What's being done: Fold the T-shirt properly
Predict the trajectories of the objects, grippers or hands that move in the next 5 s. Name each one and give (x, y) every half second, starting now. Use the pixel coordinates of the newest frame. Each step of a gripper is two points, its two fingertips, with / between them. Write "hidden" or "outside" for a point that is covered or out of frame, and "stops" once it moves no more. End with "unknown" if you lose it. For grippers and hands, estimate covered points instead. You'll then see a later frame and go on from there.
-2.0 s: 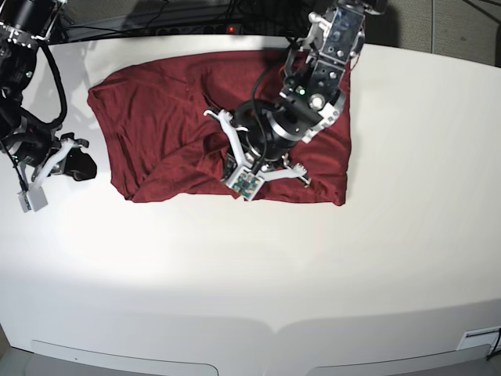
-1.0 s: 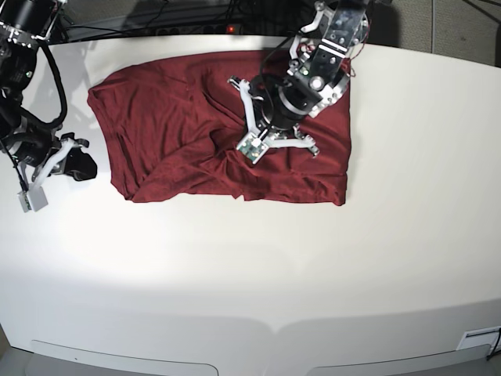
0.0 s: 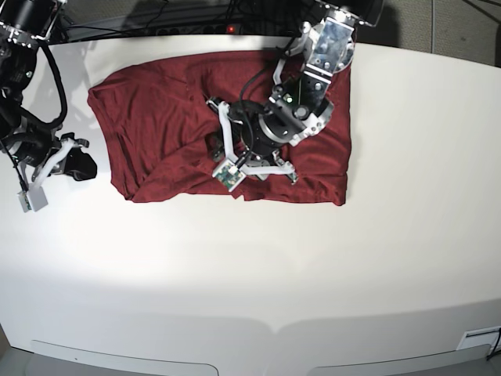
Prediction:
robot's left gripper: (229, 167)/(216, 155) (240, 167)/(228, 154) (220, 179)/(219, 178) (228, 191)/(211, 182) (227, 203)/(207, 193) (236, 194)/(229, 189) (249, 164)/(248, 163) (227, 155)/(227, 154) (211, 171)/(210, 171) (335, 184)/(335, 184) (381, 152)/(381, 151)
robot's right gripper: (89, 188)/(89, 188) (89, 188)/(89, 188) (89, 188)/(89, 188) (89, 188)/(89, 188) (89, 188)/(89, 188) (89, 188)/(89, 188) (89, 188)/(89, 188) (89, 188)/(89, 188) (89, 183)/(89, 183) (95, 173)/(95, 173) (105, 150)/(105, 150)

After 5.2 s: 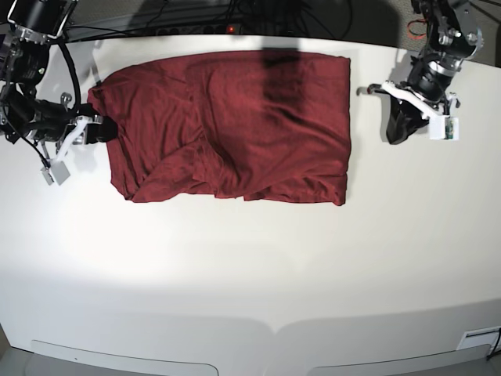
dark red T-shirt: (227, 128) (227, 129) (226, 131) (227, 132) (229, 132) (230, 132) (228, 132) (228, 132) (229, 132) (229, 134) (251, 132)
robot's left gripper: (387, 141)/(387, 141) (387, 137)/(381, 136) (390, 137)/(377, 135) stops
robot's right gripper: (110, 148)/(101, 150) (112, 146)/(94, 150) (120, 138)/(104, 137) (96, 161)/(81, 162) (122, 153)/(105, 154) (126, 146)/(108, 148) (129, 167)/(109, 171) (134, 151)/(118, 156) (130, 155)/(128, 155) (120, 177)/(119, 177) (195, 193)/(194, 194)

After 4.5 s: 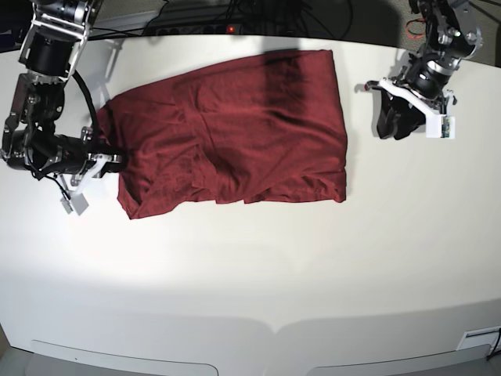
dark red T-shirt: (229, 134) (253, 132) (275, 130) (284, 129) (293, 129) (292, 128) (287, 127) stops
robot's left gripper: (390, 137)/(377, 135) (390, 133)/(377, 131) (389, 126)/(377, 124) (370, 114)/(357, 112) (338, 105)/(326, 100) (338, 105)/(326, 100) (357, 107)/(345, 102) (333, 133)/(316, 122) (282, 137)/(262, 121) (283, 121)/(265, 106) (274, 116)/(273, 115)
robot's right gripper: (123, 177)/(122, 177) (201, 194)/(201, 194) (289, 181)/(288, 182) (335, 144)/(334, 145) (363, 146)/(362, 147) (383, 131)/(379, 136) (414, 149)/(405, 161) (314, 219)/(303, 228) (193, 201)/(183, 209) (188, 201)/(178, 209) (189, 202)/(180, 211)

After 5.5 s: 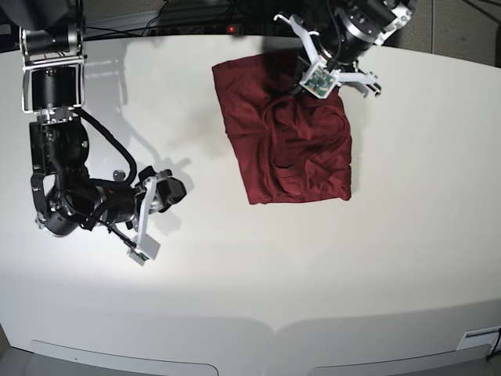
dark red T-shirt: (287, 125) (288, 125) (294, 124) (294, 124) (294, 124) (294, 123) (298, 121) (303, 119) stops
robot's left gripper: (290, 90)/(290, 89) (315, 65)/(315, 65) (332, 65)/(305, 50) (320, 126)/(287, 106) (318, 118)/(302, 109) (336, 96)/(334, 96) (356, 71)/(355, 71) (385, 77)/(372, 74) (334, 147)/(310, 133) (326, 149)/(311, 139) (328, 154)/(313, 144)
robot's right gripper: (192, 205)/(182, 214) (192, 200)/(182, 208) (200, 201)/(190, 209) stops

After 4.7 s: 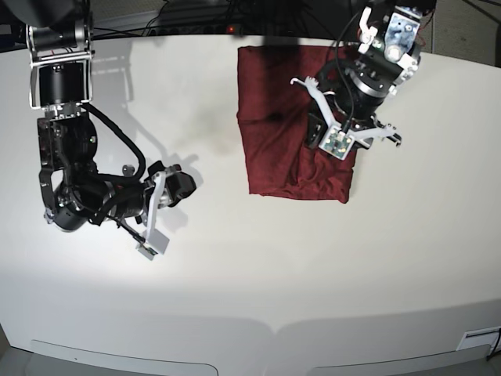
dark red T-shirt: (303, 119) (303, 119) (304, 120) (305, 121) (305, 121) (305, 122) (307, 130) (297, 154) (294, 162) (297, 155) (298, 153)
robot's left gripper: (325, 153)/(309, 143) (328, 152)/(313, 143) (343, 183)/(343, 182) (364, 183)/(361, 181) (402, 170)/(402, 170) (352, 108)/(352, 108) (334, 74)/(334, 74) (350, 141)/(349, 141) (357, 176)/(357, 176) (386, 183)/(386, 183) (390, 127)/(390, 127)
robot's right gripper: (201, 200)/(191, 208) (201, 200)/(191, 208) (201, 200)/(191, 208) (201, 199)/(191, 207) (208, 217)/(204, 220) (279, 208)/(279, 208) (287, 196)/(287, 197) (234, 165)/(234, 165) (244, 133)/(244, 133) (188, 169)/(187, 169) (131, 156)/(130, 156)

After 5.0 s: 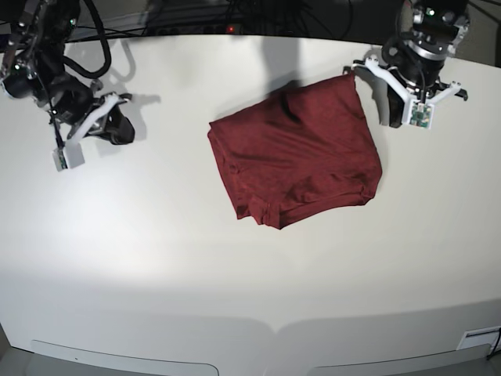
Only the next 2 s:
robot's left gripper: (391, 122)/(390, 122) (387, 40)/(386, 40) outside outside outside
robot's right gripper: (126, 151)/(125, 151) (75, 67)/(75, 67) (83, 2)/(83, 2) outside outside

